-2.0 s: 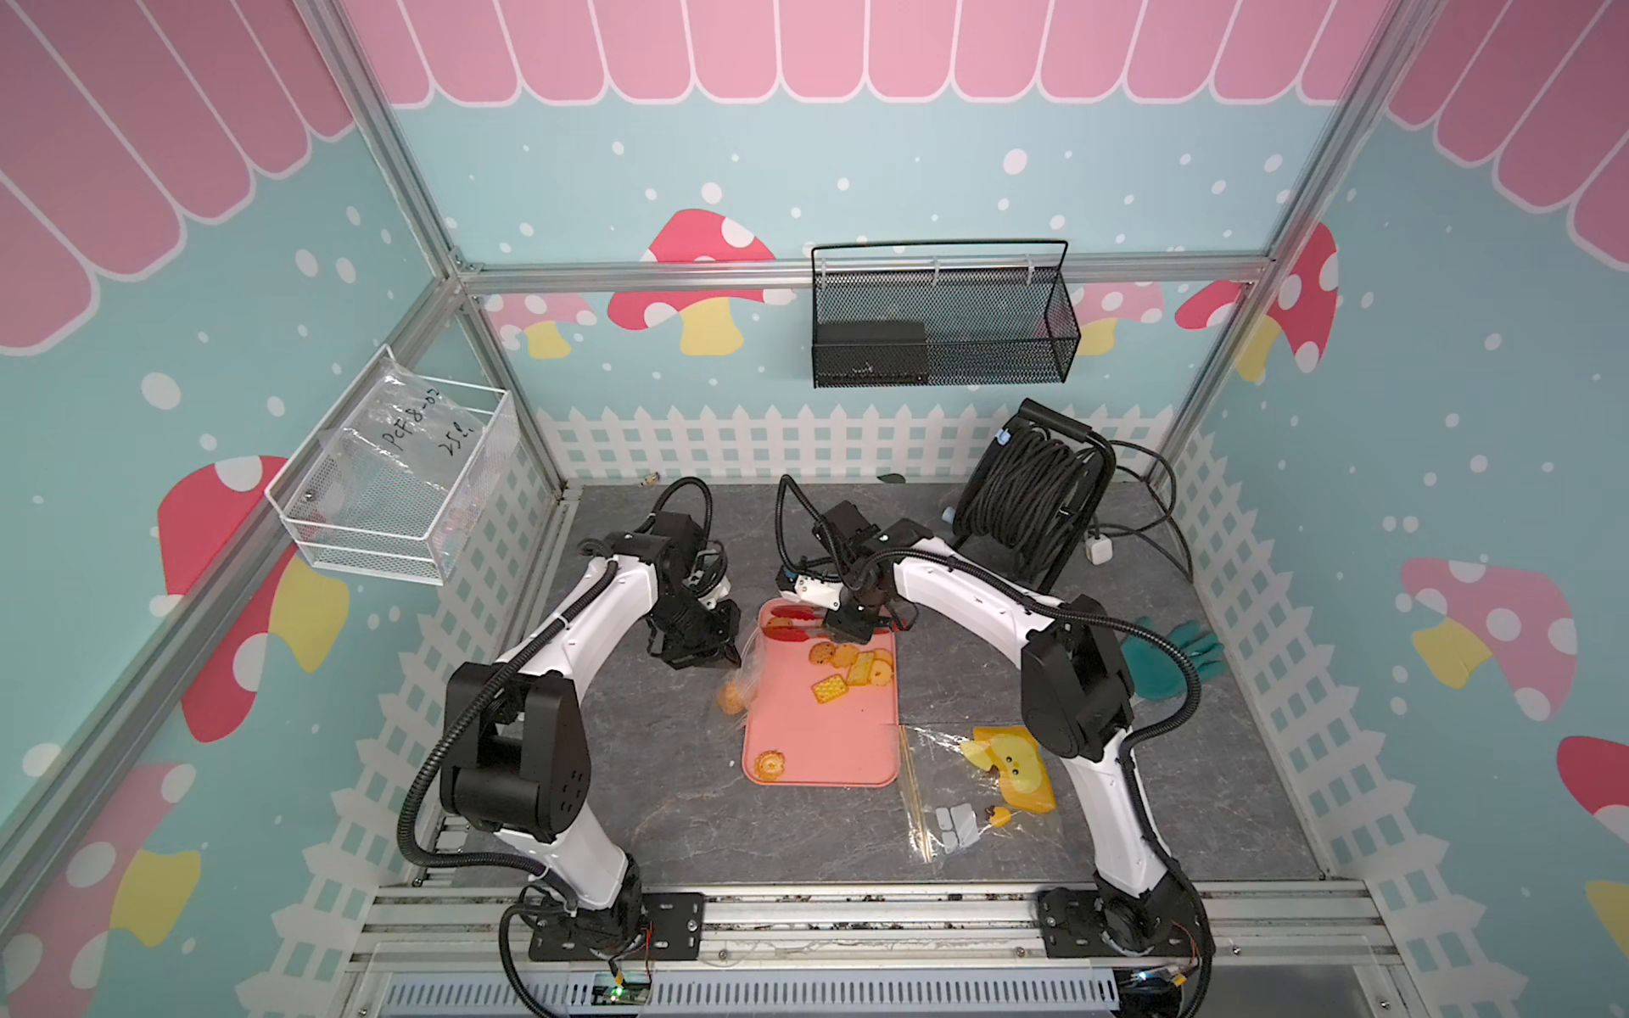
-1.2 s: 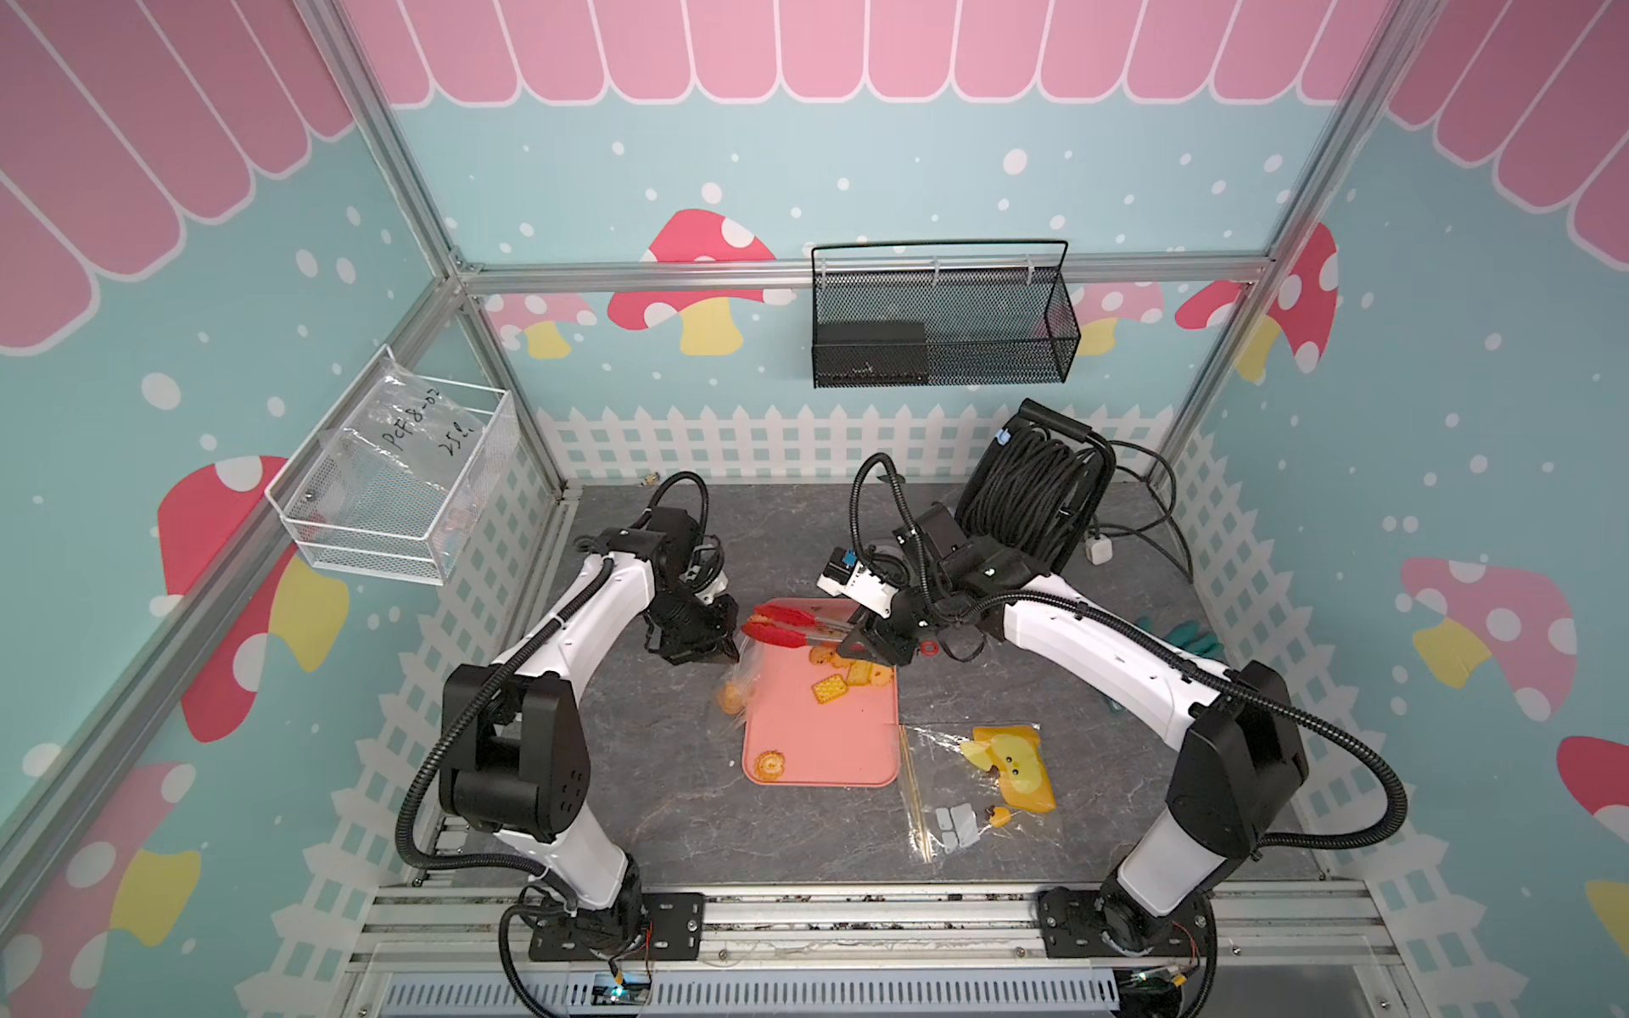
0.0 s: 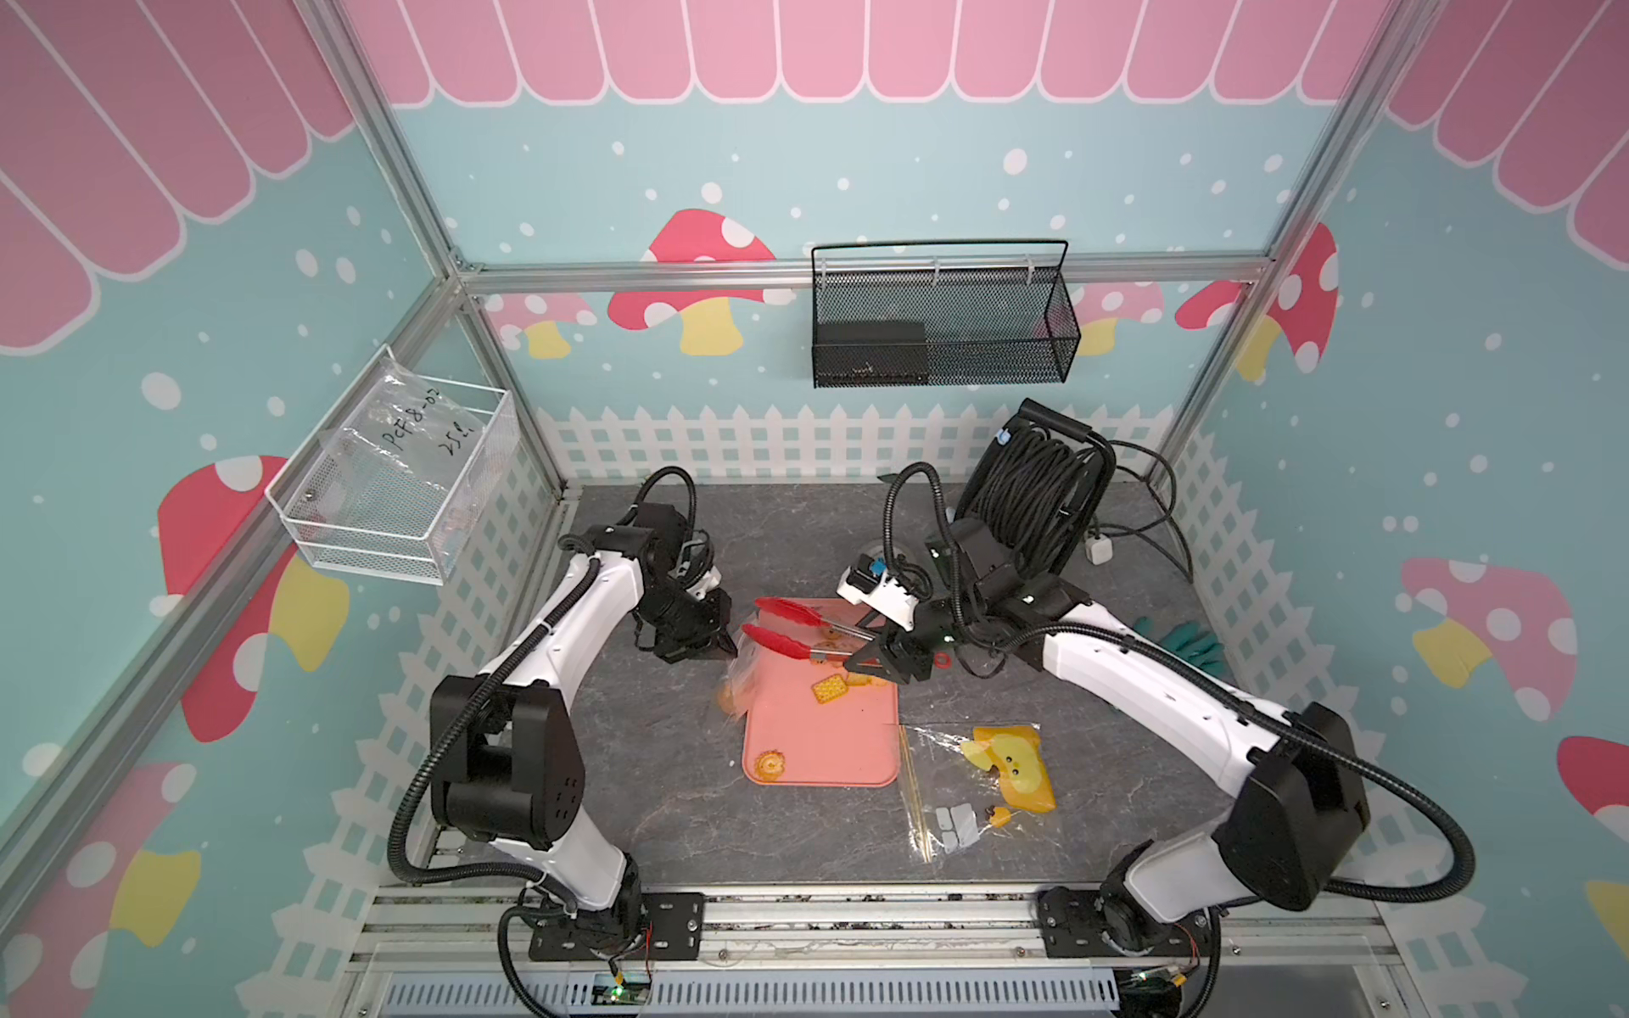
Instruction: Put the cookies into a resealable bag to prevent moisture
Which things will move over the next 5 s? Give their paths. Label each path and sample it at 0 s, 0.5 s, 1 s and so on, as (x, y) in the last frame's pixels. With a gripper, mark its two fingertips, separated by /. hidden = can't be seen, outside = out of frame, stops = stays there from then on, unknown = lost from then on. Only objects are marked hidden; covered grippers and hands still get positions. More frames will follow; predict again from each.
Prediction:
red-tipped metal tongs: (830, 639) (858, 739) (849, 744) (850, 747) (836, 745) (836, 740) (849, 715) (846, 653) (812, 639) (868, 634) (904, 701)
round cookie: (769, 763) (769, 763) (769, 763) (766, 761) (761, 756) (769, 747) (781, 714) (775, 658) (738, 680) stops
robot's right gripper: (847, 666)/(856, 635) (887, 764)/(888, 724) (863, 762)/(860, 721) (865, 762)/(862, 721) (848, 760)/(844, 720) (853, 756)/(850, 725) (870, 728)/(871, 699) (854, 654)/(861, 627) (826, 662)/(832, 628) (888, 663)/(898, 625) (914, 717)/(920, 680)

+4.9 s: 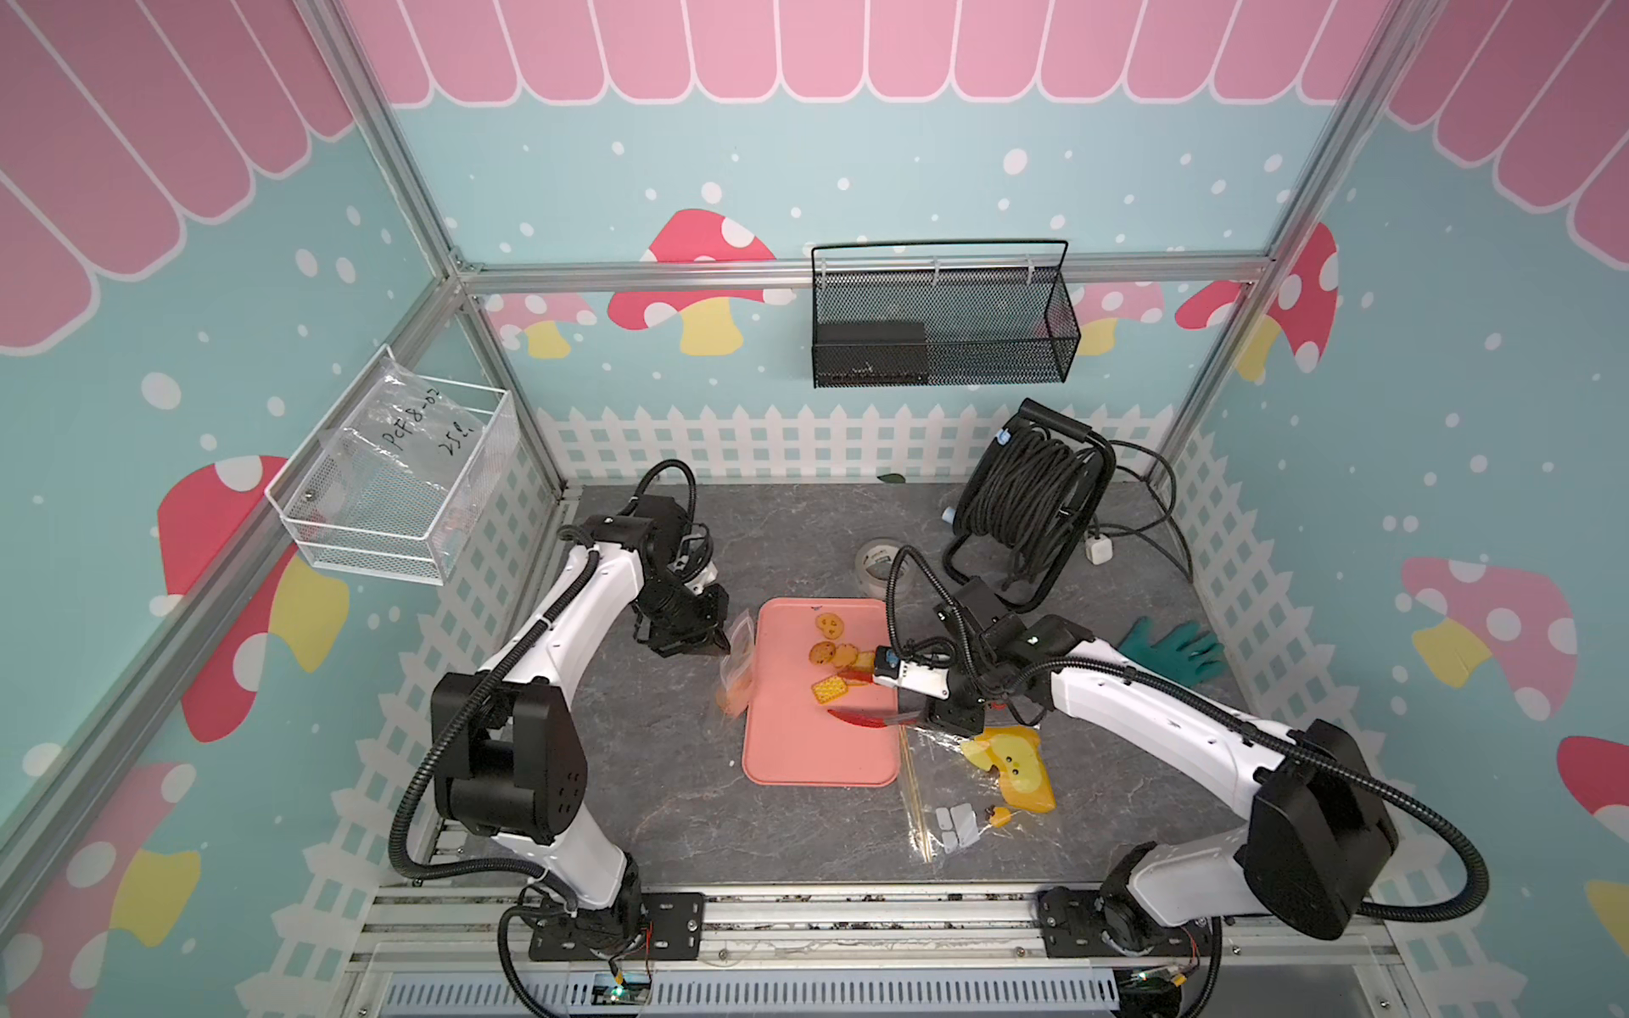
red-tipped metal tongs: (906, 702) (893, 695) (896, 705) (891, 702) (904, 682) (853, 631) (821, 629) (833, 620) (870, 643) (863, 705) (853, 705)
square yellow cookie: (827, 687) (827, 687) (825, 695) (822, 700) (832, 682) (776, 616) (742, 620) (731, 653) (736, 665) stops
robot's right gripper: (919, 724)/(924, 686) (901, 711)/(905, 674) (905, 721)/(909, 686) (907, 718)/(909, 688) (917, 695)/(921, 672) (884, 651)/(889, 629) (841, 645)/(844, 623) (836, 655)/(840, 624) (906, 654)/(919, 617) (875, 731)/(884, 688) (852, 739)/(865, 682)

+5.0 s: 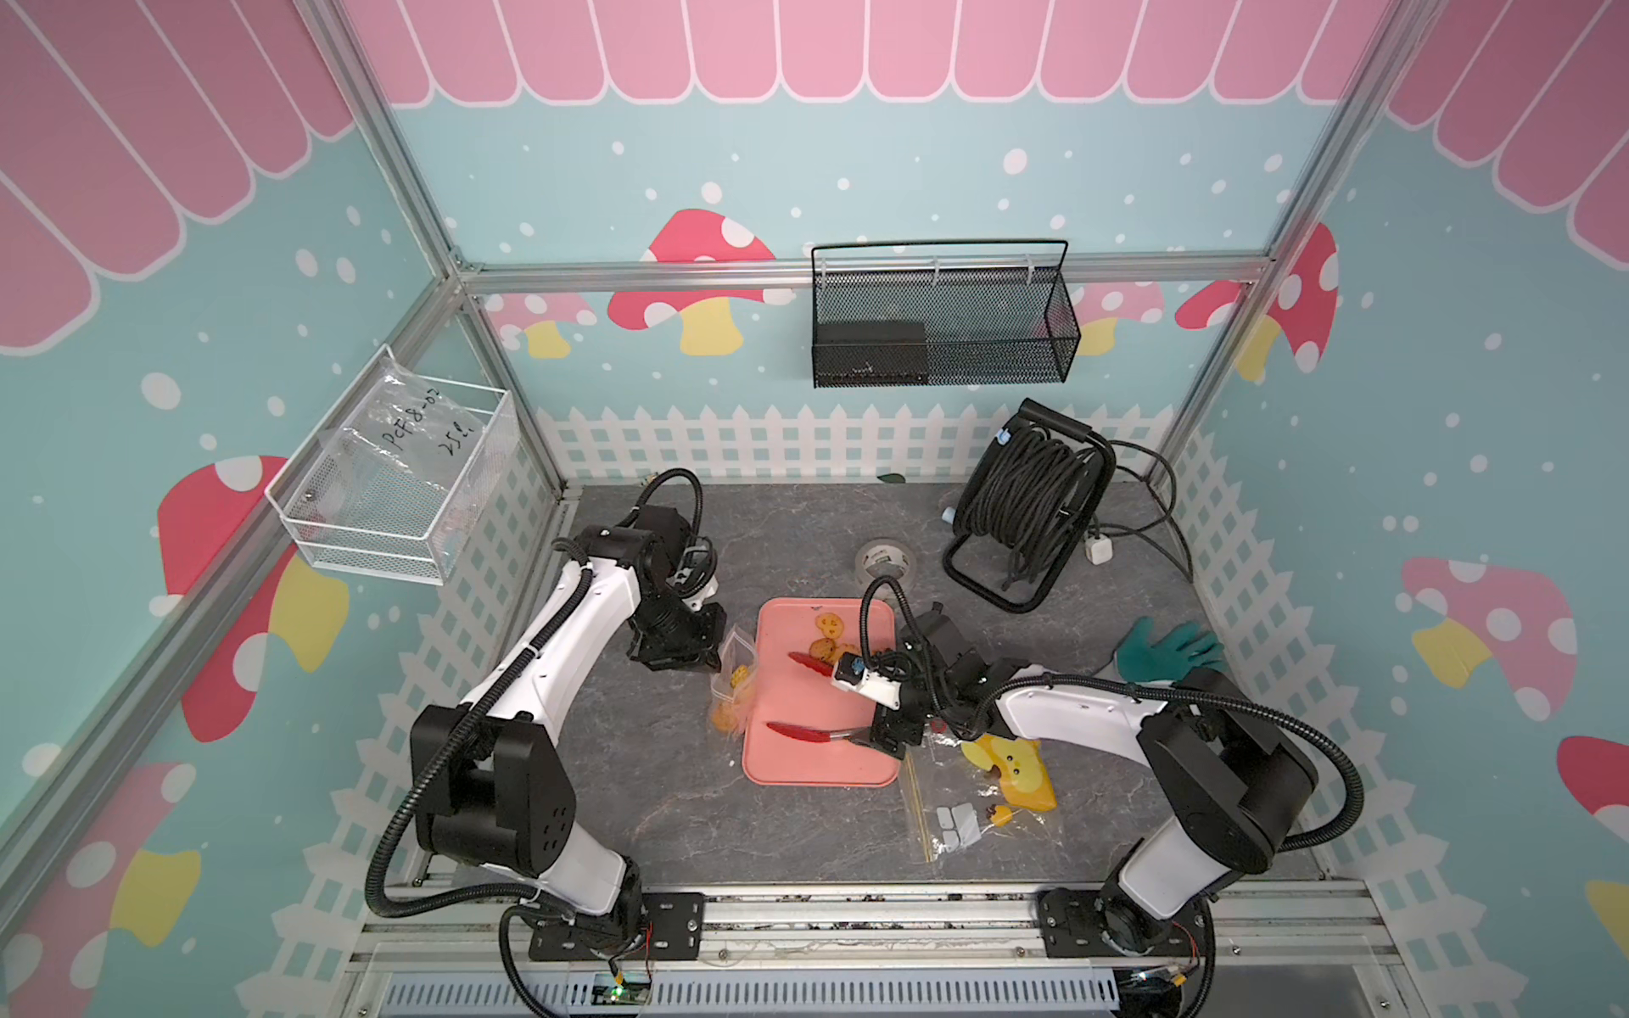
clear resealable bag: (733, 682) (733, 685) (731, 695) (728, 697) (718, 701) (723, 727) (734, 737) (740, 738) stops
round cookie: (728, 710) (728, 710) (726, 714) (727, 713) (728, 715) (730, 736) (737, 745) (744, 746) stops
square yellow cookie: (738, 677) (738, 682) hidden (723, 685) (709, 701) (705, 731) (711, 746) (719, 744) stops
robot's left gripper: (717, 669)/(717, 669) (718, 671)/(718, 671) (720, 665)/(720, 665) (718, 664)/(718, 664) (665, 640)/(707, 619) (697, 659)/(723, 689) (719, 692)/(728, 724) (740, 695)/(743, 710) (747, 707)/(749, 713) stops
robot's right gripper: (852, 739)/(865, 682) (782, 713)/(796, 669) (719, 706)/(733, 677) (732, 687)/(735, 681) (725, 685)/(725, 684) (733, 711)/(733, 709) (739, 713)/(739, 712) (749, 713)/(748, 712) stops

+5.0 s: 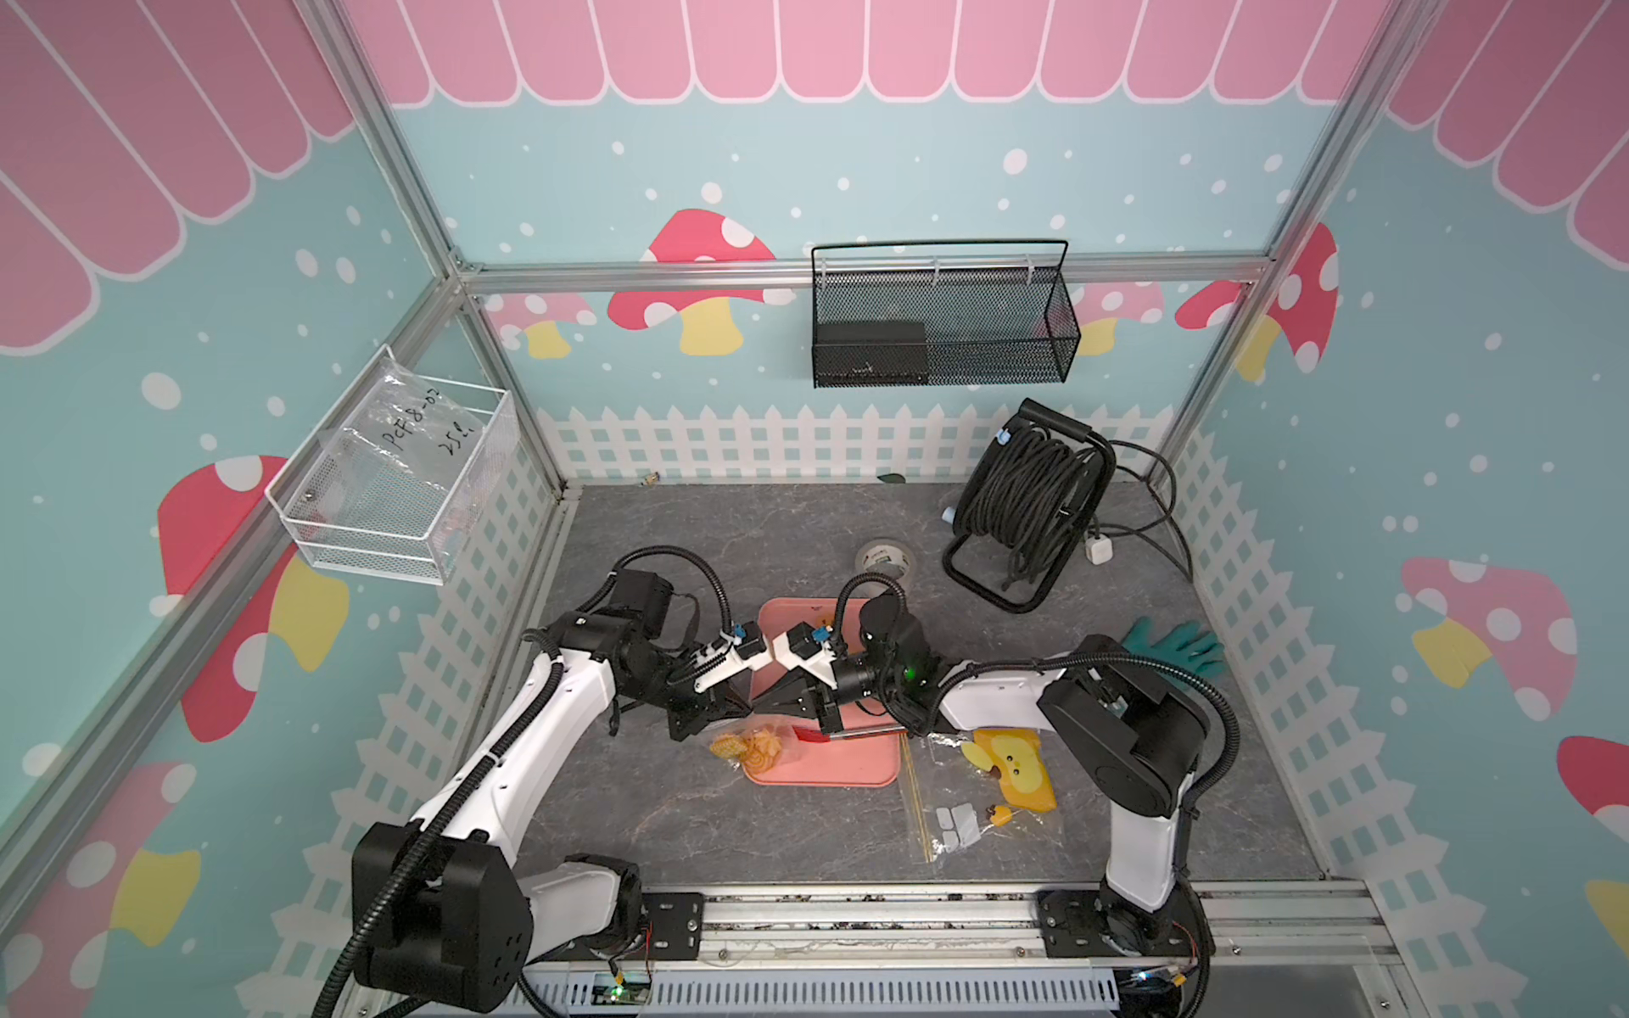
clear resealable bag: (751, 743) (751, 743) (751, 743) (751, 741) (753, 741) (757, 737) (760, 732) (750, 715) (731, 690) (708, 649) (692, 598)
round cookie: (756, 751) (756, 751) (756, 751) (758, 748) (761, 748) (765, 748) (768, 747) (755, 730) (733, 705) (706, 663) (697, 629)
square yellow cookie: (728, 746) (728, 746) (728, 746) (728, 743) (730, 743) (732, 741) (736, 738) (726, 718) (706, 688) (681, 649) (672, 628)
robot's left gripper: (748, 712)/(748, 712) (745, 710)/(745, 710) (748, 701)/(751, 717) (756, 711)/(757, 713) (750, 711)/(750, 711) (740, 714)/(741, 715) (722, 713)/(724, 719) (714, 719)/(714, 719) (713, 710)/(713, 710) (671, 623)/(671, 623) (620, 573)/(652, 574)
robot's right gripper: (753, 707)/(753, 705) (755, 713)/(754, 707) (757, 713)/(757, 712) (761, 705)/(760, 704) (768, 703)/(768, 702) (775, 701)/(775, 700) (784, 697)/(784, 696) (789, 695)/(789, 694) (789, 694)/(789, 688) (810, 642)/(820, 599) (885, 638)/(924, 612)

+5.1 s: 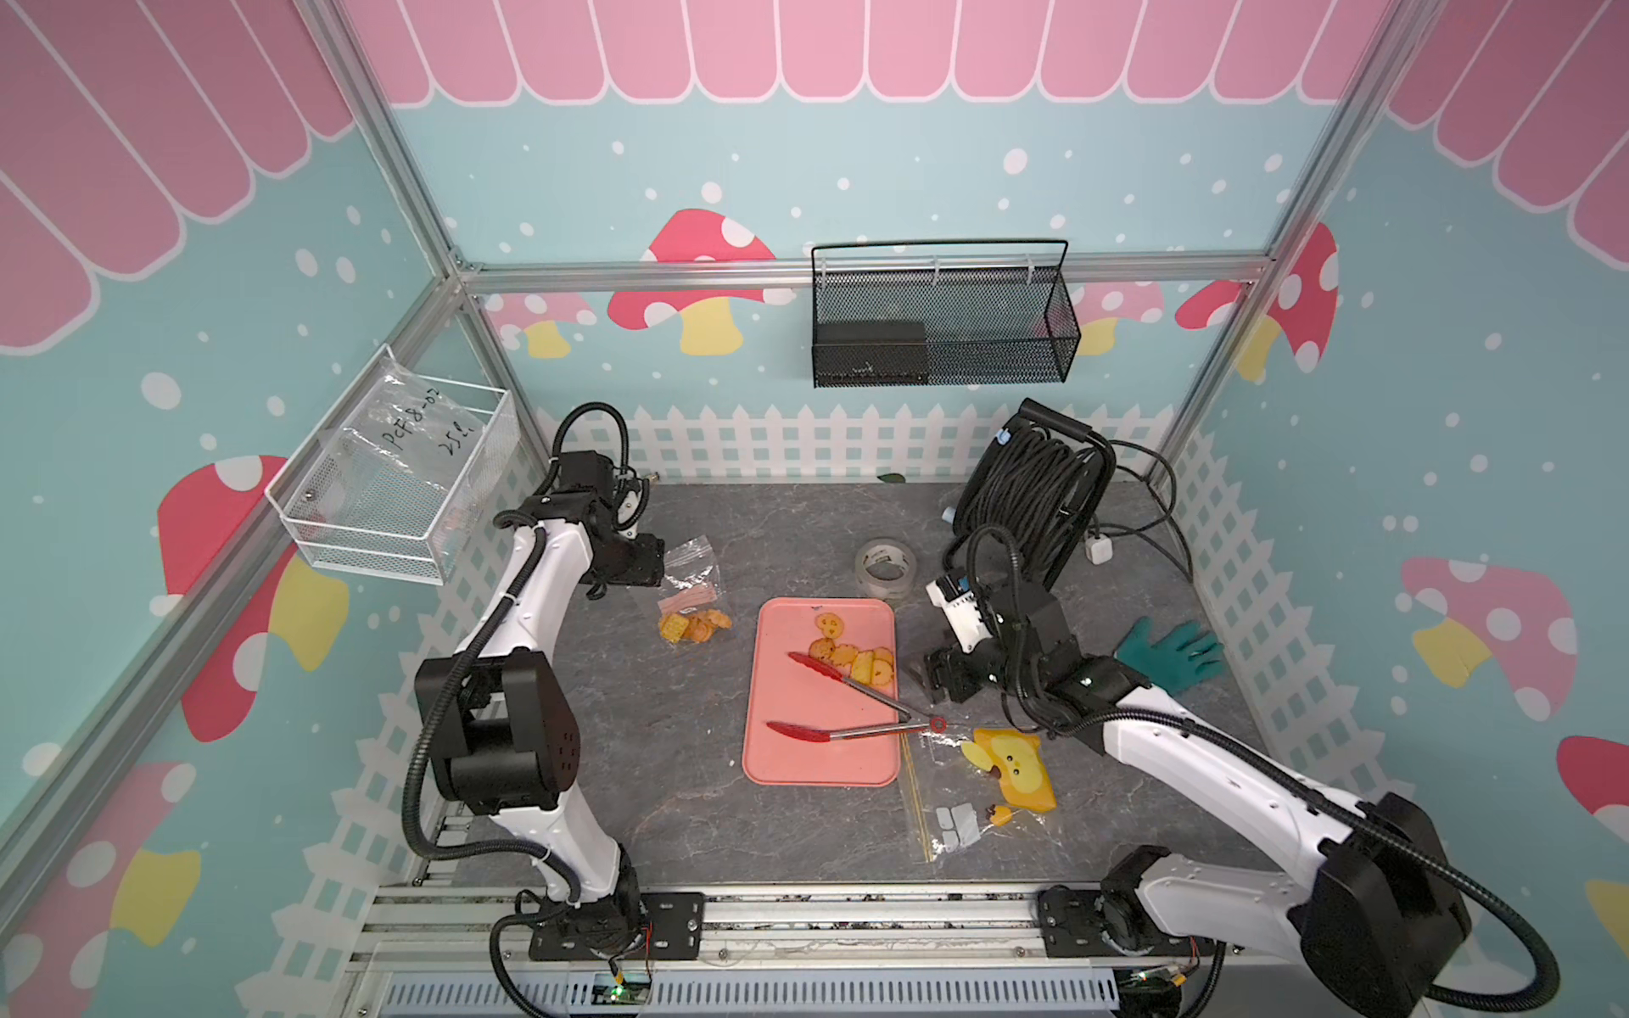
resealable bag with yellow print: (980, 786) (980, 786) (980, 786) (980, 786) (980, 786) (978, 776) (943, 768) (891, 760) (838, 691) (805, 674) (803, 673)
robot's left gripper: (618, 571)/(661, 572) (679, 644)/(737, 642) (738, 695)/(792, 688) (741, 700)/(795, 692) (741, 702)/(795, 694) (740, 707)/(794, 699) (741, 717)/(790, 707) (788, 712)/(814, 703) (750, 718)/(778, 708) (764, 694)/(793, 683) (757, 656)/(779, 640)
robot's right gripper: (900, 663)/(942, 639) (916, 801)/(952, 774) (907, 807)/(932, 789) (922, 795)/(924, 793) (895, 793)/(928, 770) (918, 794)/(922, 791) (924, 770)/(925, 770) (851, 701)/(852, 701) (841, 662)/(841, 661) (801, 679)/(801, 678) (796, 675)/(796, 674)

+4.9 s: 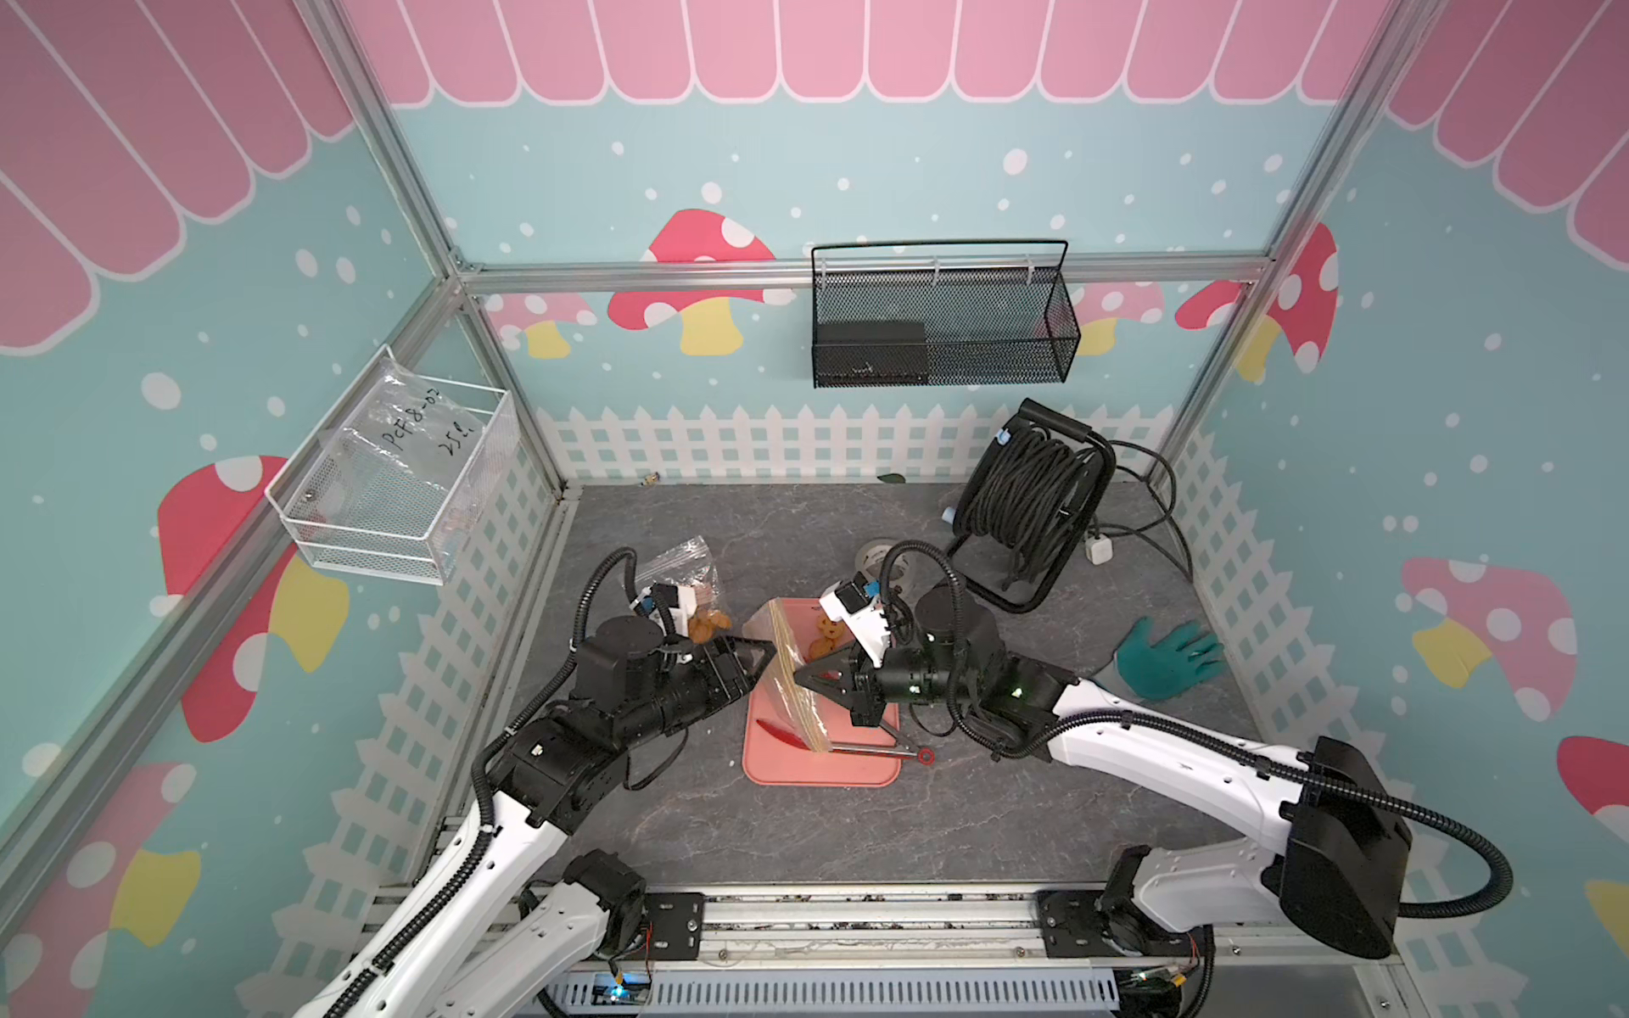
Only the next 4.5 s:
resealable bag with yellow print: (802, 674) (807, 669) (812, 664) (806, 662) (801, 658) (791, 655) (799, 640) (802, 634) (804, 636) (781, 631)
robot's left gripper: (753, 663)/(774, 649) (780, 644)/(797, 632) (798, 634)/(798, 634) (792, 632)/(792, 632) (795, 632)/(795, 632) (785, 627)/(785, 627) (757, 645)/(764, 642) (751, 656)/(775, 645) (758, 634)/(776, 630) (752, 628)/(752, 628)
robot's right gripper: (796, 676)/(796, 675) (795, 672)/(795, 671) (798, 664)/(798, 664) (807, 658)/(810, 653) (799, 674)/(802, 669) (800, 661)/(800, 660) (808, 640)/(808, 640) stops

